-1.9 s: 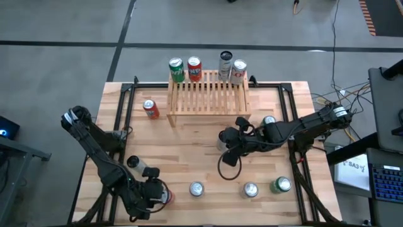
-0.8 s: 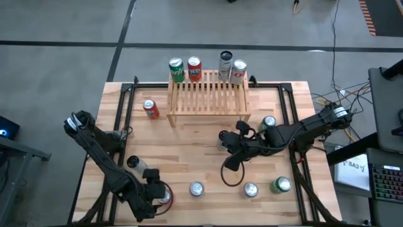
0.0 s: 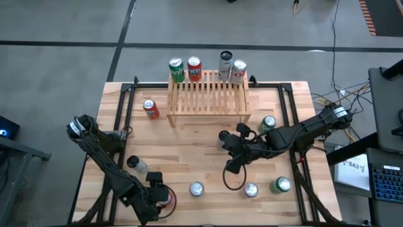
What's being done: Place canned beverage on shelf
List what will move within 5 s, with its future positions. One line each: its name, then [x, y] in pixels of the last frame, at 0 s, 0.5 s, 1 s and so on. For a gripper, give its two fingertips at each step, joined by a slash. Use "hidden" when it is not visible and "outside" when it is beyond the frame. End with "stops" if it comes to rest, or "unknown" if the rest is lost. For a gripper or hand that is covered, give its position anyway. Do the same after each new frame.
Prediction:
red soda can: [166, 198] [173, 181] [179, 163] [188, 119] [188, 96] [186, 97] [186, 98] [188, 97] stops
robot's left gripper: [167, 191]/[165, 205] [168, 187]/[164, 202] [179, 154]/[175, 168] [190, 99]/[188, 113] [186, 88]/[186, 100] [182, 90]/[184, 102] [182, 90]/[184, 102] [186, 89]/[188, 101] stops

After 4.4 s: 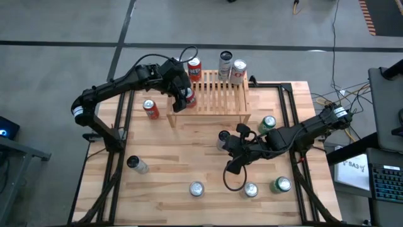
red soda can: [190, 98] [190, 98] [190, 98] [189, 98] [189, 98] [189, 98] [189, 98] [189, 98] [191, 97] [194, 95] [204, 92]
robot's left gripper: [187, 90]/[189, 101] [187, 90]/[189, 101] [186, 87]/[190, 103] [184, 80]/[186, 98] [171, 84]/[173, 98] [173, 94]/[176, 104] [178, 101]/[179, 107] [183, 104]/[183, 104] [184, 102]/[184, 102] [187, 101]/[187, 101] [189, 101]/[189, 101]
robot's right gripper: [223, 148]/[223, 148] [223, 147]/[223, 147] [223, 147]/[223, 147] [220, 146]/[220, 146] [213, 139]/[214, 139] [207, 123]/[207, 123] [203, 102]/[203, 102] [203, 99]/[203, 99] [205, 103]/[205, 103] stops

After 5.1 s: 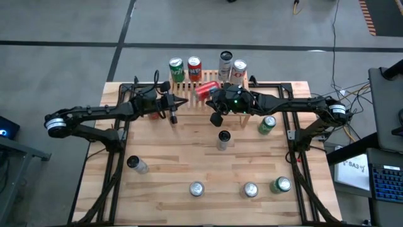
red soda can: [207, 91] [210, 89] [213, 88] [214, 90] [216, 93] [217, 95] [216, 96] [214, 97] [213, 98] stops
robot's left gripper: [188, 101]/[188, 101] [188, 98]/[188, 98] [186, 96]/[186, 96] [176, 93]/[176, 93] [177, 94]/[177, 94] [177, 94]/[177, 94] [177, 94]/[177, 94] [177, 93]/[178, 97] [188, 93]/[190, 108] [197, 94]/[198, 110] [202, 94]/[203, 109]
robot's right gripper: [206, 103]/[206, 103] [215, 86]/[215, 86] [217, 83]/[217, 83] [214, 86]/[214, 85] [215, 93]/[215, 82] [218, 99]/[217, 85] [219, 103]/[217, 91] [217, 102]/[216, 91] [212, 107]/[210, 95] stops

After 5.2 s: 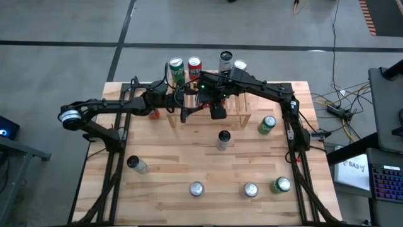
red soda can: [211, 99] [210, 99] [191, 103] [175, 105] [159, 107] [162, 101] [170, 98] [180, 99] [184, 99] [193, 89] [196, 85]
robot's left gripper: [202, 95]/[203, 108] [200, 95]/[201, 107] [182, 97]/[182, 111] [159, 96]/[160, 113] [152, 100]/[152, 117] [155, 95]/[156, 112] [162, 92]/[164, 108] [176, 94]/[175, 109] [177, 95]/[172, 116] [167, 84]/[165, 101] [159, 78]/[158, 95]
robot's right gripper: [211, 107]/[210, 95] [211, 107]/[210, 92] [213, 96]/[214, 79] [194, 106]/[192, 89] [177, 110]/[178, 93] [177, 108]/[179, 90] [177, 107]/[179, 88] [178, 105]/[180, 86] [178, 104]/[178, 89] [185, 92]/[190, 79] [187, 91]/[192, 81]

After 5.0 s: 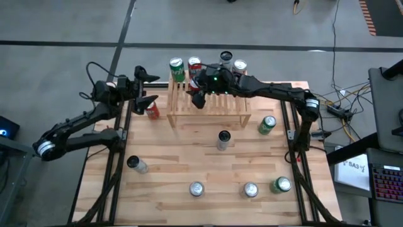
robot's left gripper: [159, 78]/[158, 95] [160, 78]/[159, 95] [161, 78]/[160, 95] [161, 78]/[160, 95] [165, 80]/[164, 96] [178, 94]/[177, 101] [181, 98]/[181, 99] stops
robot's right gripper: [187, 91]/[192, 81] [186, 90]/[192, 80] [186, 89]/[193, 79] [186, 90]/[193, 79] [185, 83]/[192, 71] [194, 91]/[199, 78] [199, 99]/[200, 98] [199, 93]/[199, 93] [197, 89]/[197, 89] [196, 86]/[196, 86] [197, 85]/[197, 85]

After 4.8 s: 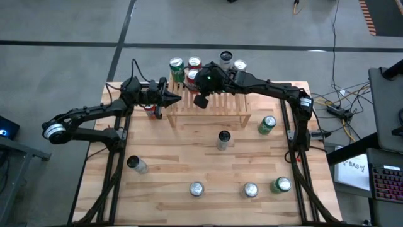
robot's left gripper: [181, 98]/[181, 98] [182, 98]/[182, 98] [182, 88]/[182, 88] [185, 84]/[185, 84] [188, 82]/[188, 82] [188, 83]/[188, 83] [183, 87]/[183, 87] [176, 98]/[176, 98] [177, 112]/[177, 112] [177, 127]/[177, 127] [175, 141]/[175, 141]
robot's right gripper: [196, 86]/[196, 86] [199, 87]/[199, 87] [200, 93]/[200, 93] [200, 94]/[200, 94] [200, 94]/[200, 94] [202, 92]/[202, 92] [204, 88]/[204, 88] [205, 99]/[205, 99] [206, 114]/[206, 114] [220, 131]/[220, 131] [238, 141]/[238, 141]

